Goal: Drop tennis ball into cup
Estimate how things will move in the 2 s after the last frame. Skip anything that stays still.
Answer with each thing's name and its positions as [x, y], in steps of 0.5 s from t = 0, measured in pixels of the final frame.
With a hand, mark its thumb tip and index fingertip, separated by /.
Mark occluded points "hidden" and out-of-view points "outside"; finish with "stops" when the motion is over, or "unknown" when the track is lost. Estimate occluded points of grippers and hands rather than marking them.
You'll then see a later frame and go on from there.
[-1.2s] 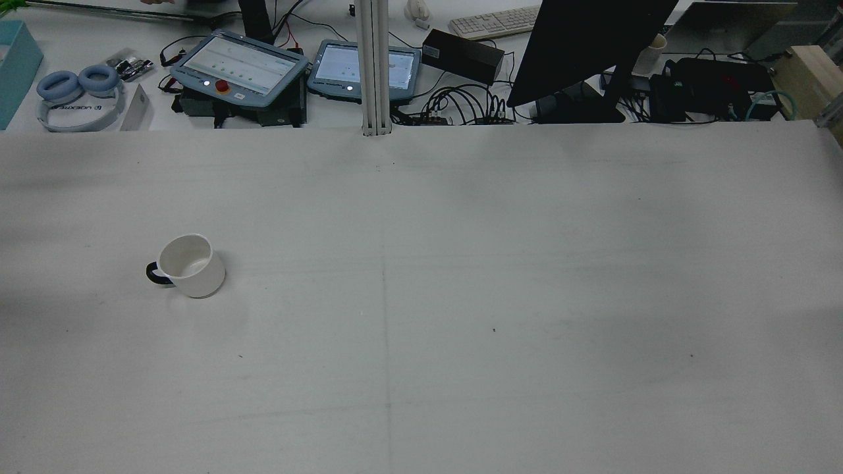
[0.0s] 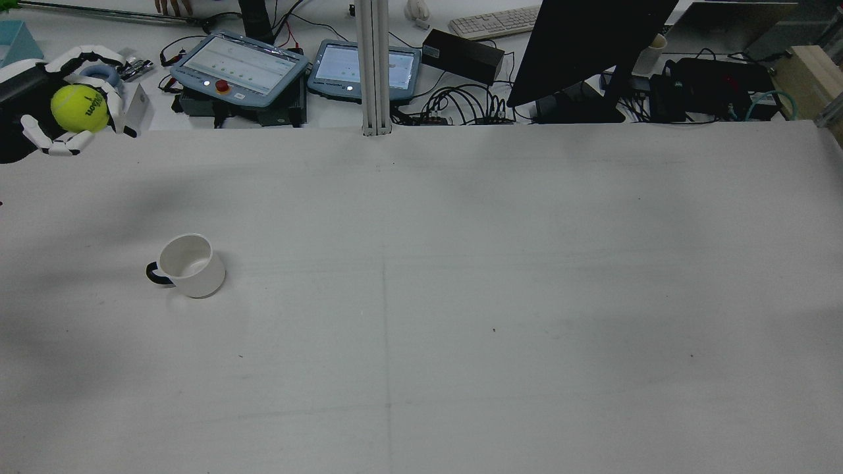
yellow tennis ball: [80, 108] [119, 159] [155, 204] [180, 240] [190, 264]
robot hand: [91, 134]/[125, 65] [129, 184]/[167, 112] [165, 228]/[204, 154] [172, 230]/[209, 155] [153, 205]/[184, 129]

